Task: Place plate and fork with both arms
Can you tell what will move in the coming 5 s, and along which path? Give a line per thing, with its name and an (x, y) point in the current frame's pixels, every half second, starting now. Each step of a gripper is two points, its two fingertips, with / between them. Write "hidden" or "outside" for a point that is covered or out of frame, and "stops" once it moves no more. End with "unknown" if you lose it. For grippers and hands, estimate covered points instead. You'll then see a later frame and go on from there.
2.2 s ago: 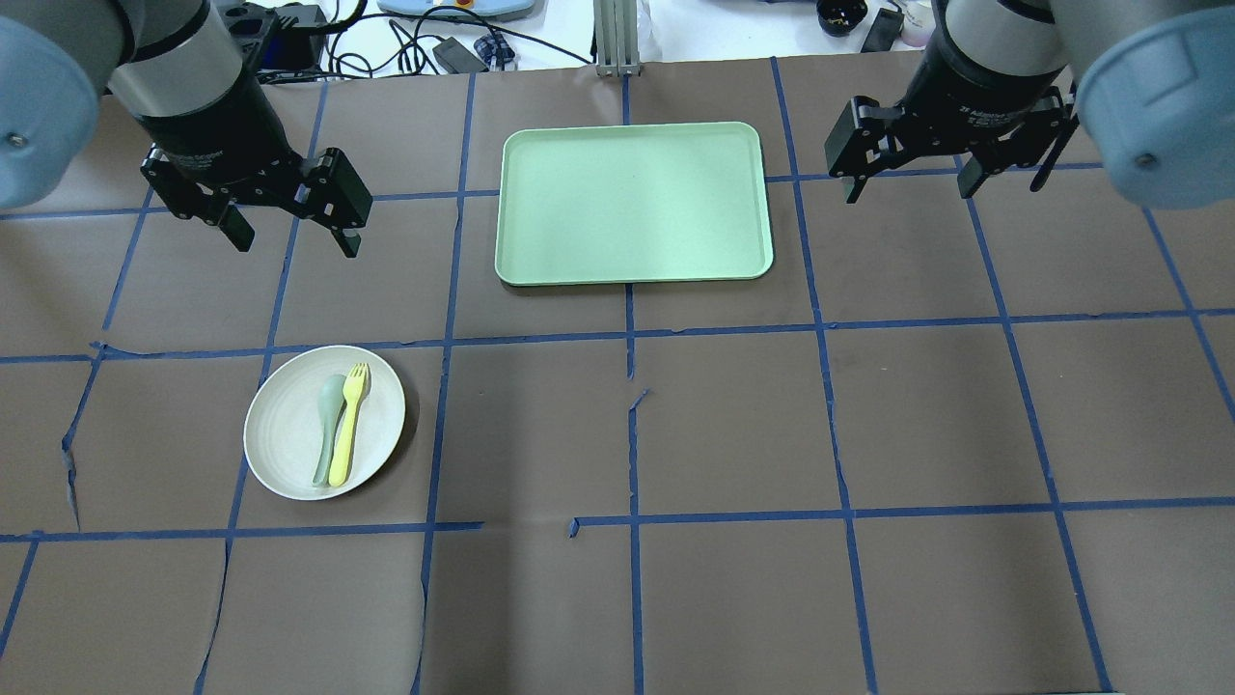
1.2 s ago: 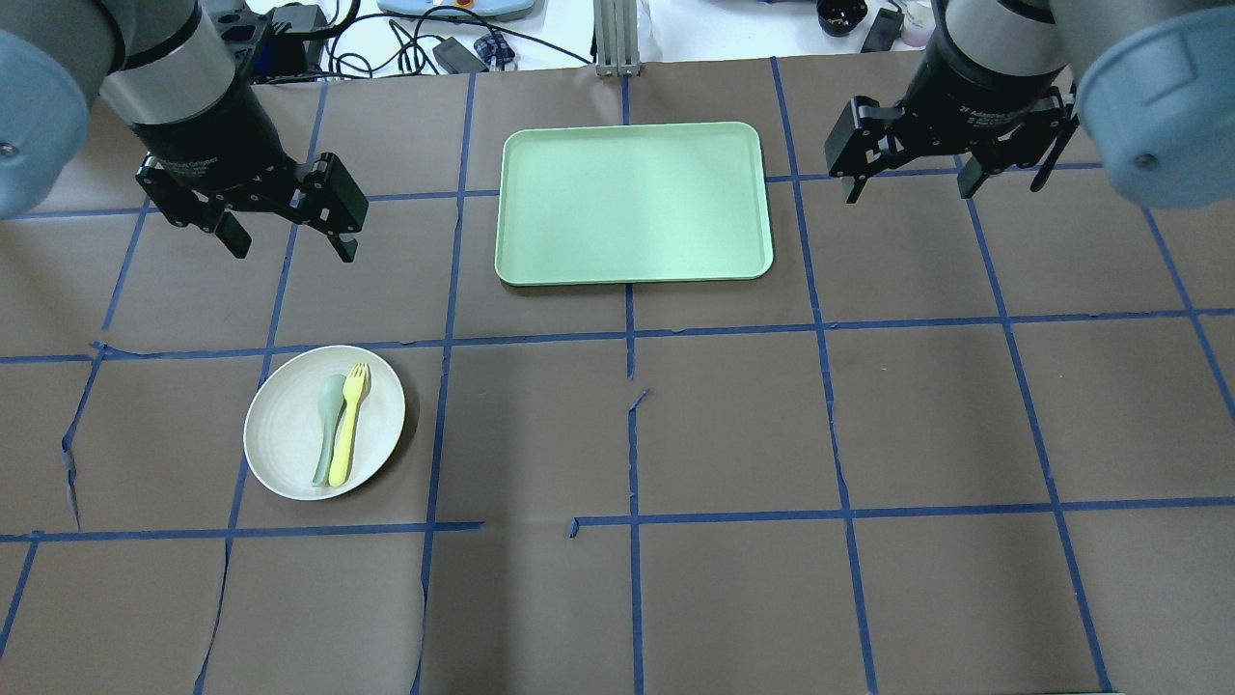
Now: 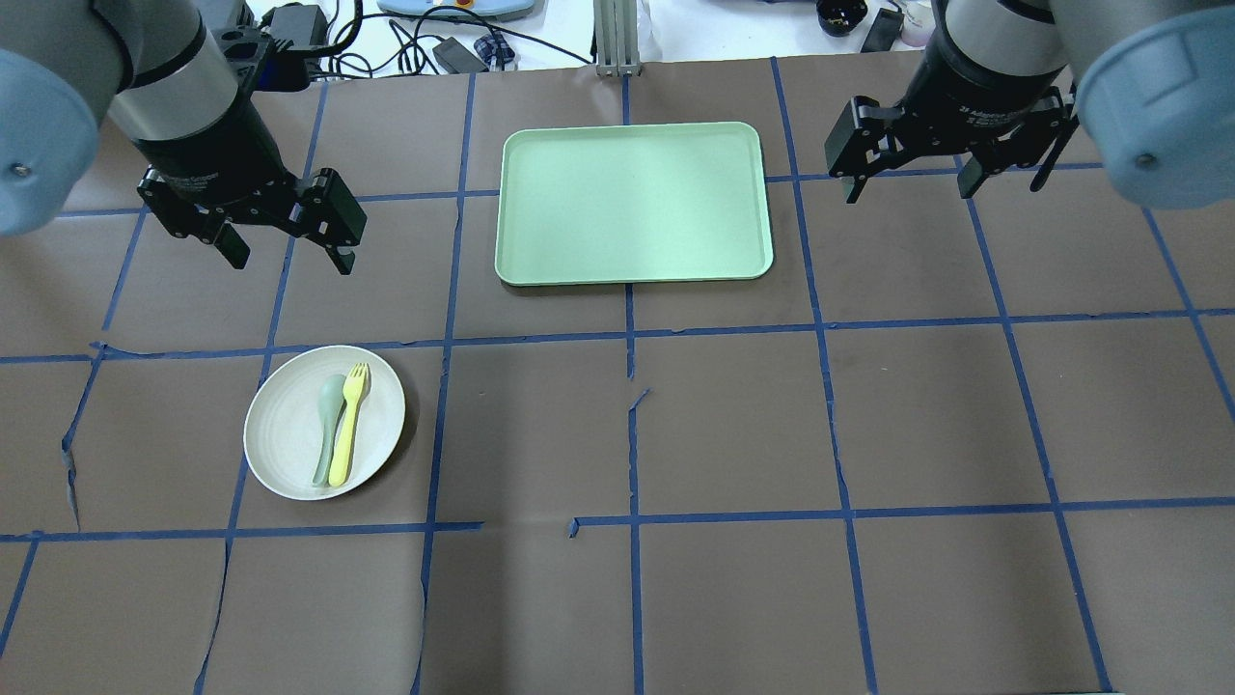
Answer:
white round plate: (324, 421) (324, 421) (324, 421) (324, 421) (324, 421) (324, 421) (324, 421) (330, 418) (334, 388) (328, 340) (345, 283)
yellow plastic fork: (347, 423) (347, 423) (347, 423) (347, 423) (347, 423) (347, 423) (347, 423) (352, 419) (356, 390) (350, 342) (367, 286)
pale green spoon: (328, 427) (328, 427) (328, 427) (328, 427) (328, 427) (328, 427) (328, 427) (333, 423) (336, 395) (329, 348) (346, 294)
robot's left gripper: (249, 262)/(346, 266) (238, 265)/(334, 267) (174, 286)/(269, 278) (131, 310)/(214, 310) (164, 381)/(229, 372) (214, 413)/(267, 403) (241, 425)/(275, 418) (255, 428)/(274, 424) (275, 422)/(278, 421) (261, 388)/(264, 387) (260, 302)/(262, 301)

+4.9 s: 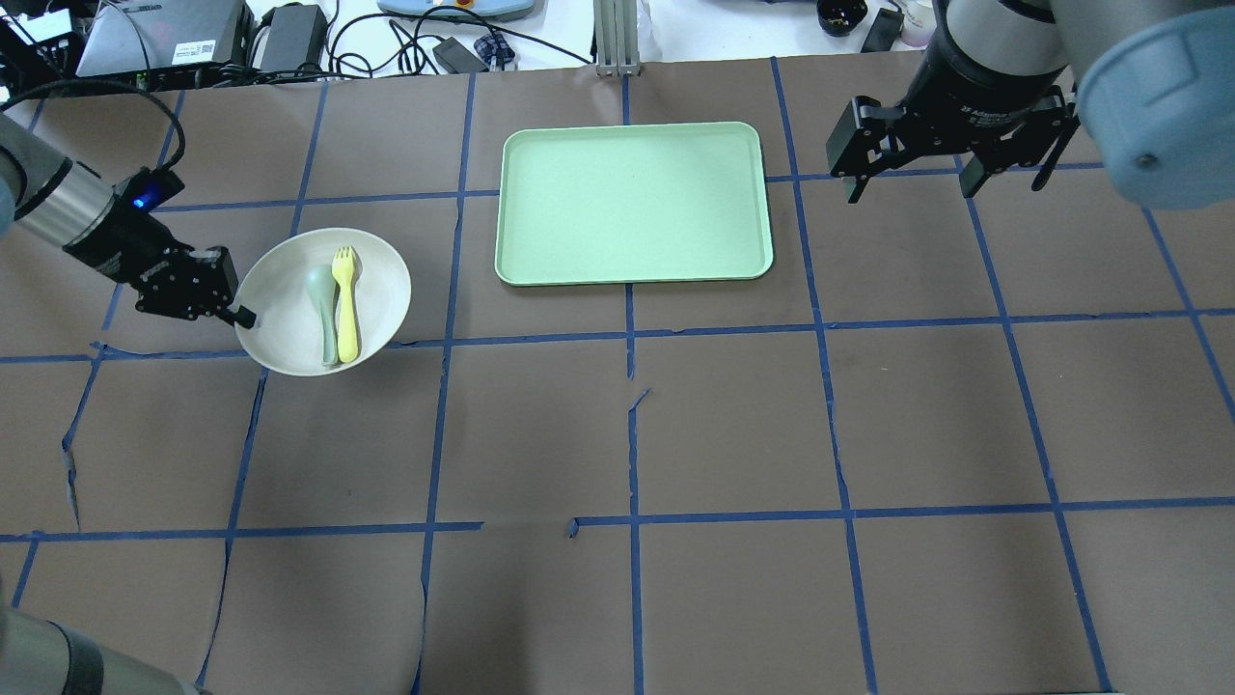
white round plate: (322, 301) (429, 215) (540, 183) (595, 190) (611, 199) (625, 205) stops
yellow plastic fork: (345, 303) (447, 220) (553, 188) (605, 196) (623, 204) (633, 208) stops
pale green spoon: (324, 311) (427, 228) (534, 196) (588, 203) (604, 210) (609, 217) stops
robot's left gripper: (251, 328)/(253, 326) (338, 219)/(340, 218) (480, 194)/(483, 193) (530, 200)/(532, 199) (546, 206)/(548, 205) (547, 206)/(568, 199) (495, 199)/(545, 187) (357, 169)/(420, 165) (259, 174)/(338, 173) (230, 197)/(319, 200) (249, 208)/(338, 213)
robot's right gripper: (855, 191)/(960, 188) (855, 191)/(960, 188) (855, 192)/(960, 188) (855, 192)/(961, 189) (855, 192)/(960, 189) (855, 192)/(960, 189) (856, 192)/(961, 189) (855, 191)/(959, 187) (801, 161)/(892, 151) (710, 161)/(781, 149) (648, 166)/(708, 158)

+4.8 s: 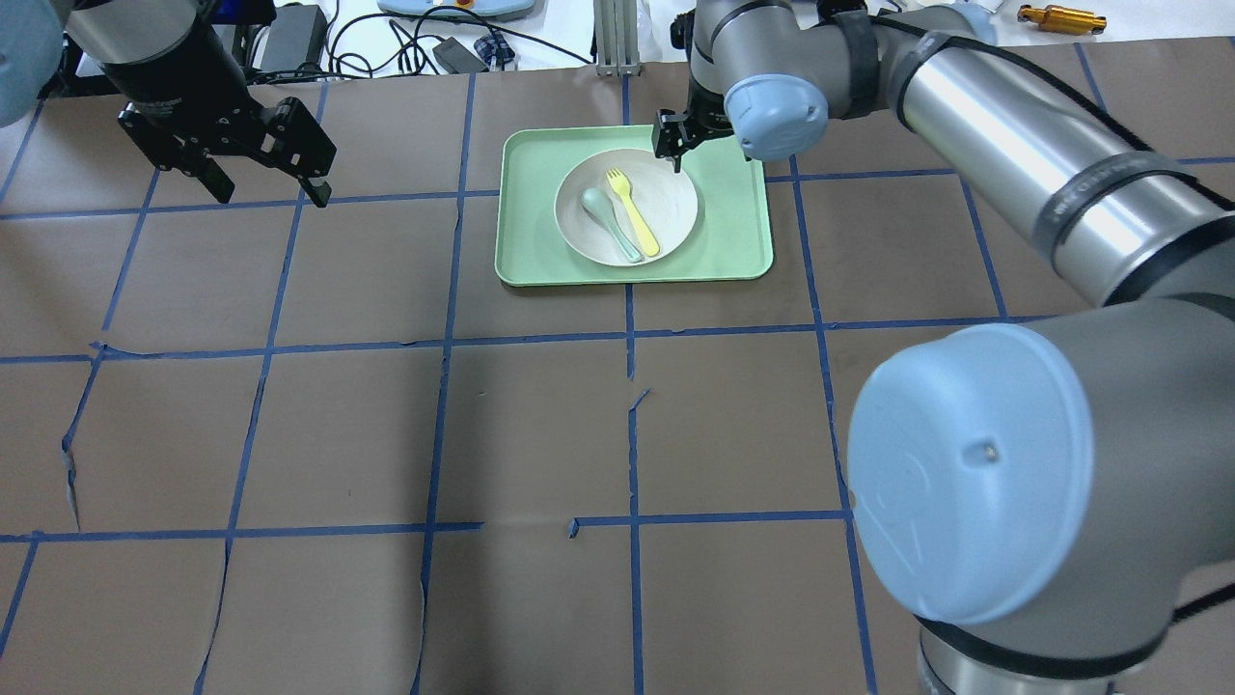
yellow plastic fork: (633, 212) (633, 212) (633, 212) (633, 212) (637, 213) (642, 210) (669, 185) (724, 191) (734, 205) stops
robot's left gripper: (235, 198)/(324, 202) (261, 216)/(349, 221) (273, 228)/(359, 234) (275, 235)/(360, 241) (273, 243)/(357, 249) (275, 256)/(359, 262) (272, 260)/(356, 266) (271, 261)/(356, 267) (274, 270)/(358, 277) (274, 271)/(358, 277) (250, 267)/(337, 277)
robot's right gripper: (680, 162)/(745, 152) (639, 174)/(684, 167) (628, 199)/(664, 193) (626, 213)/(659, 207) (630, 214)/(653, 209) (638, 213)/(649, 211) (662, 182)/(674, 181) (729, 185)/(740, 185) (732, 204)/(743, 205) (722, 192)/(762, 194) (740, 149)/(809, 150)

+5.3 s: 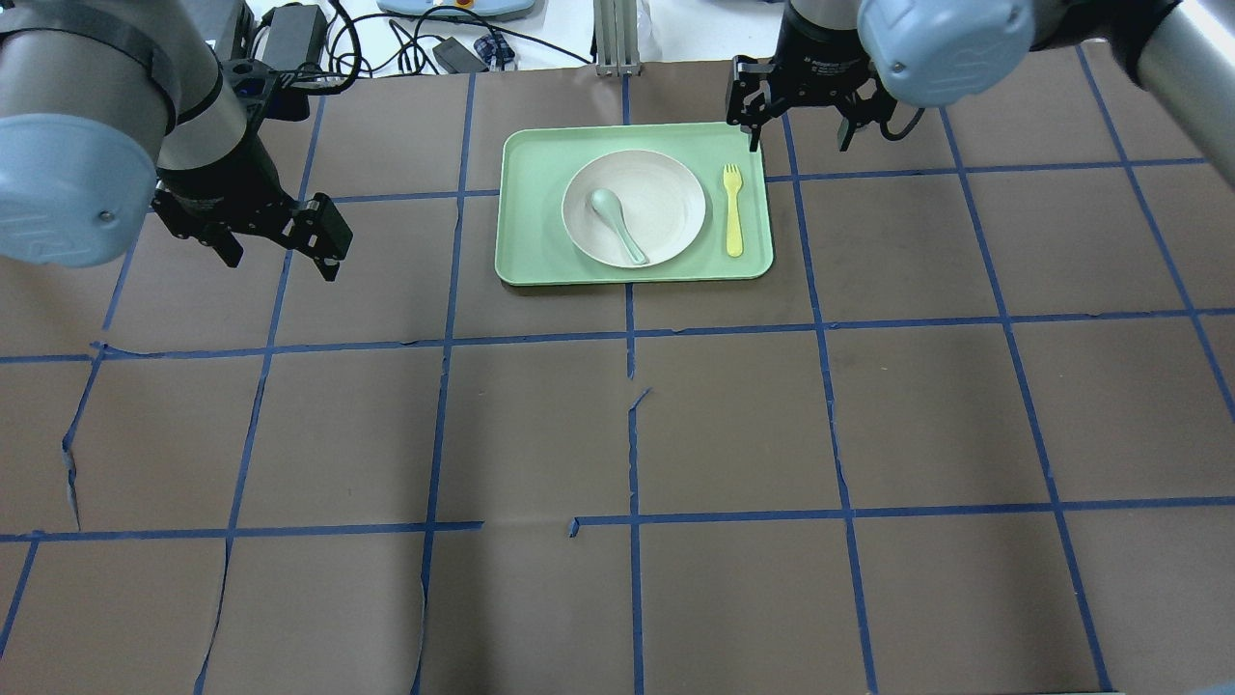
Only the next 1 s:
robot's right gripper: (759, 144)/(841, 144) (789, 194)/(886, 192) (800, 194)/(903, 192)

